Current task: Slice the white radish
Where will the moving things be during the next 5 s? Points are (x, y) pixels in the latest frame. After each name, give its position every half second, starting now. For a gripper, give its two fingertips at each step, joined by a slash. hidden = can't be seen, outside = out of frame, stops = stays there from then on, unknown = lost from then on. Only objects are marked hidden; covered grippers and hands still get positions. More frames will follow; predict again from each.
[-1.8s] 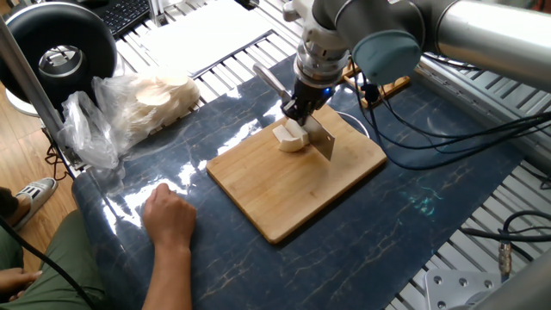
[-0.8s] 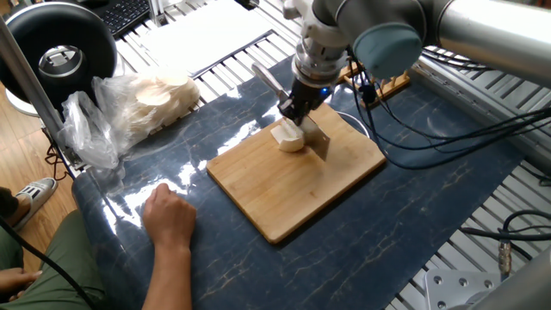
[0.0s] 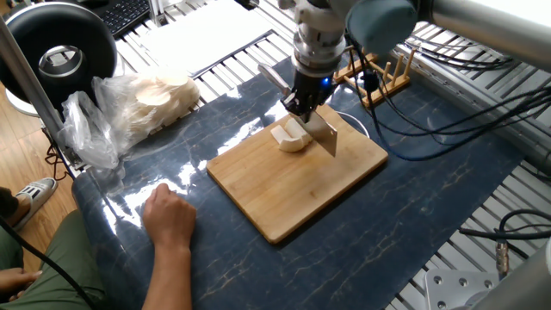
steel cleaver: (308, 120) (313, 115) (315, 112) (316, 109) (317, 107) (316, 107) (312, 106) (309, 107) (306, 107) stops
gripper: (304, 120)/(304, 120) (309, 115)/(310, 115) (311, 112)/(311, 112) (314, 109)/(314, 109) (314, 105)/(314, 104) (315, 106)/(315, 105) (309, 105)/(310, 105) (304, 105)/(304, 105) stops

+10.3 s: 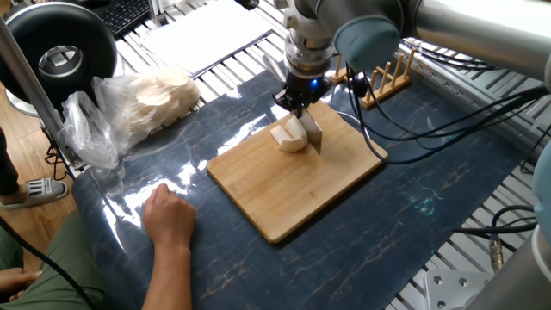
steel cleaver: (301, 117) (301, 118) (294, 115) (295, 115) (298, 115) (300, 114) (298, 112) (297, 111) (298, 109) (301, 106) (303, 106)

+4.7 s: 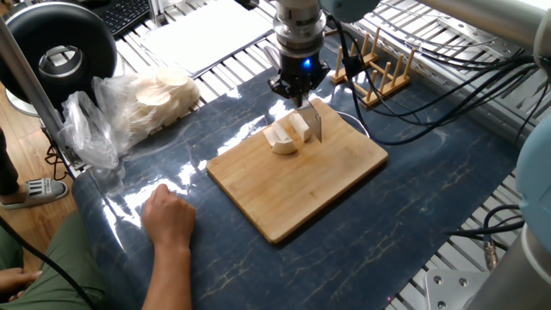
steel cleaver: (302, 105) (303, 107) (304, 109) (304, 111) stops
gripper: (299, 105)/(299, 104) (299, 107)/(299, 107) (299, 108)/(299, 108) (299, 109)/(300, 109) (300, 110)/(301, 110) (301, 110)/(302, 110) (301, 111)/(301, 111) (298, 112)/(299, 112) (295, 112)/(295, 112) (292, 111)/(293, 111) (286, 114)/(287, 114)

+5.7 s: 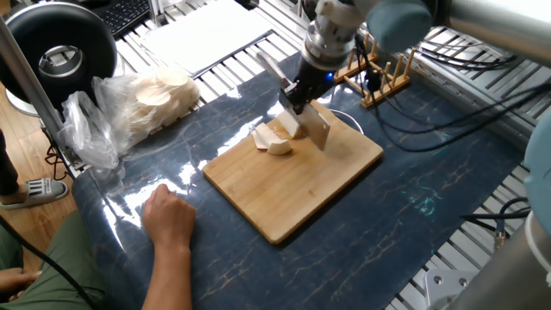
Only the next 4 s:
steel cleaver: (303, 112) (310, 108) (316, 104) (314, 103) (312, 101) (308, 100) (306, 101) stops
gripper: (297, 112)/(297, 112) (310, 108)/(310, 108) (313, 104)/(314, 104) (311, 103)/(311, 103) (307, 101)/(308, 100) (305, 99)/(305, 99) (305, 100)/(305, 100) stops

